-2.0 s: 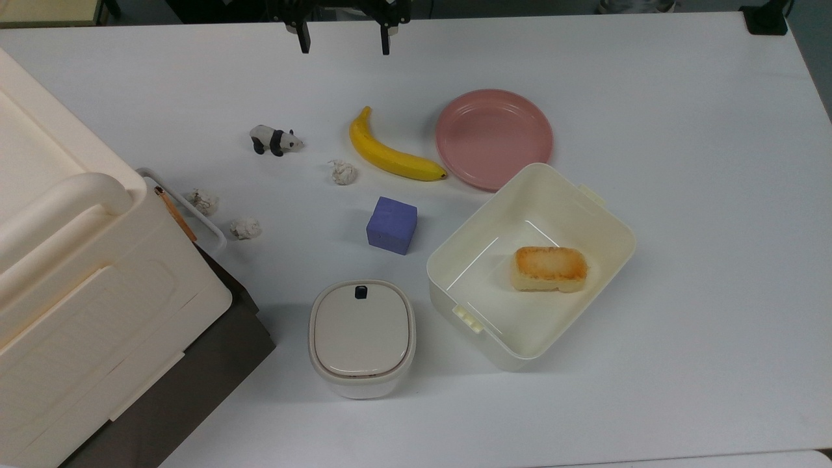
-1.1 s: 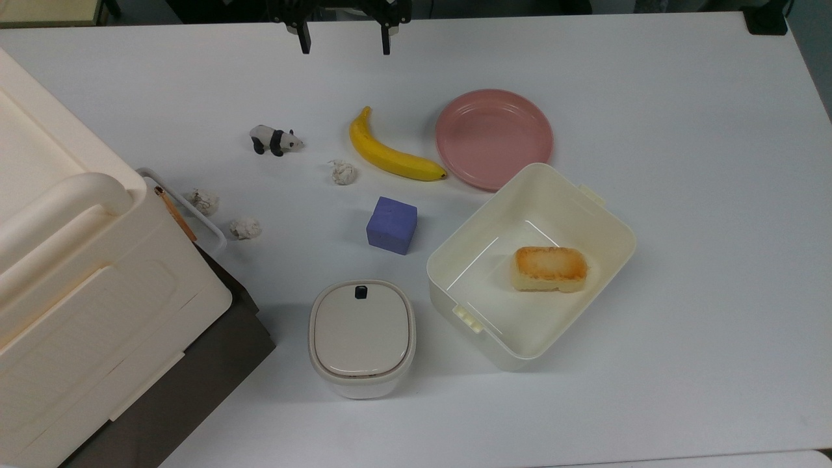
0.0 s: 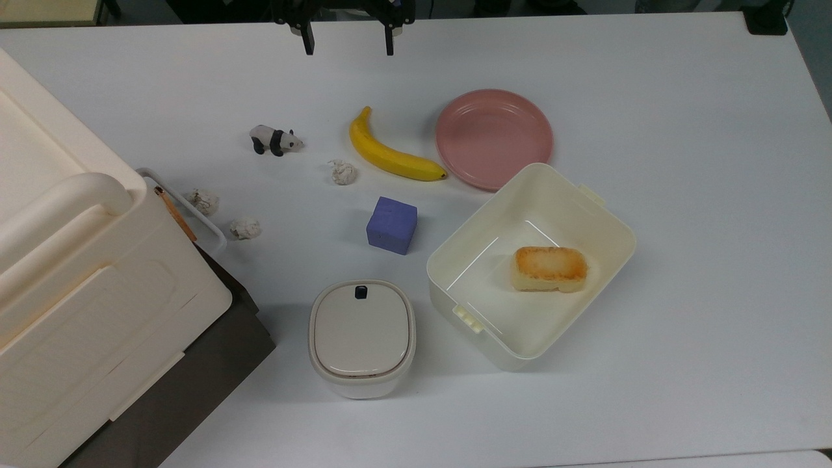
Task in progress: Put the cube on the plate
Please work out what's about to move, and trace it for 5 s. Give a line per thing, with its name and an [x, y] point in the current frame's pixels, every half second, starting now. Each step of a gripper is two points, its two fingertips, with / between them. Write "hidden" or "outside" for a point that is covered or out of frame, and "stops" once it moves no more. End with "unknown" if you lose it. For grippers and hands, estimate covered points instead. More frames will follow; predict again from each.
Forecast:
gripper: [315, 55]/[387, 55] [316, 52]/[387, 52] [320, 53]/[390, 52] [332, 58]/[402, 57] [323, 53]/[393, 53] [333, 67]/[400, 68] [361, 156]/[420, 172] [363, 169]/[417, 191] [353, 186]/[403, 212] [352, 189]/[402, 215] [374, 203]/[423, 229]

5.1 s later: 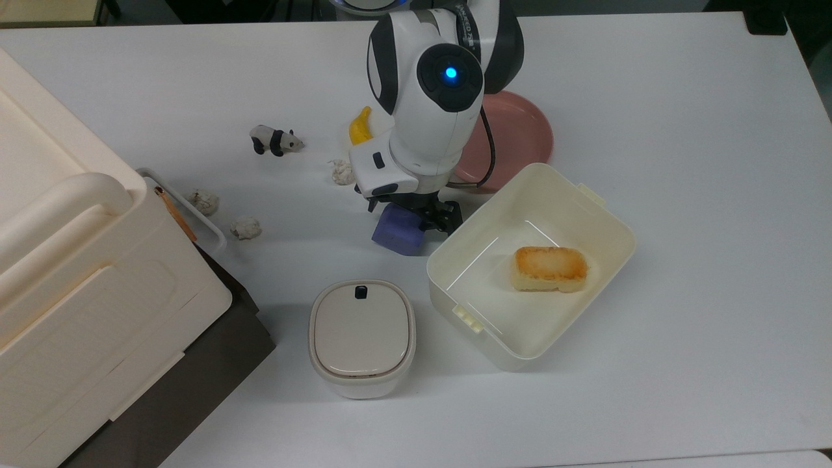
purple cube: [399, 229] [397, 230] [400, 229] [392, 235] [391, 235] [391, 235] [388, 235] [385, 234] [404, 199] [450, 142] [490, 112]
gripper: [377, 208]/[426, 233] [384, 218]/[418, 236] [390, 206]/[419, 220] [428, 167]/[458, 179] [391, 180]/[443, 201] [370, 205]/[422, 228] [364, 222]/[414, 243] [371, 231]/[402, 244] [378, 208]/[410, 223] [433, 132]/[465, 143] [473, 110]/[502, 117]

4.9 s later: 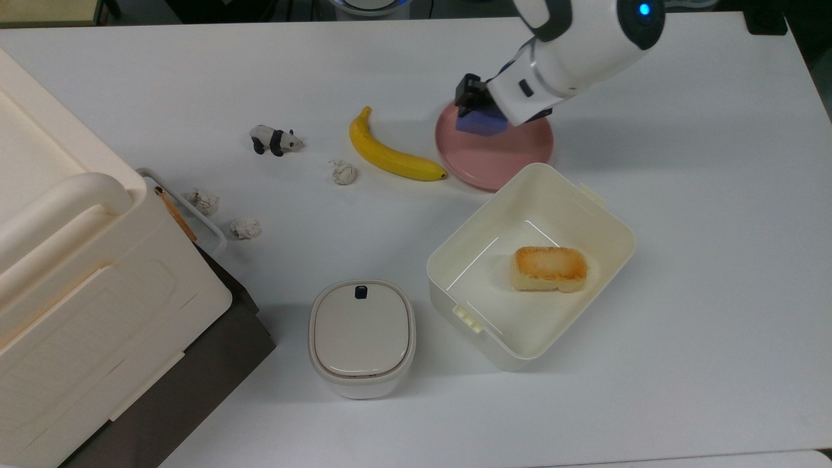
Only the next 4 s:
purple cube: [484, 113] [503, 111] [495, 116] [476, 119] stops
gripper: [465, 113]/[495, 121] [486, 110]/[514, 118] [475, 109]/[517, 123] [460, 108]/[508, 126] [389, 61]/[450, 81] outside/[344, 7] [248, 8]/[313, 31] [284, 40]/[350, 60] [305, 44]/[373, 58]

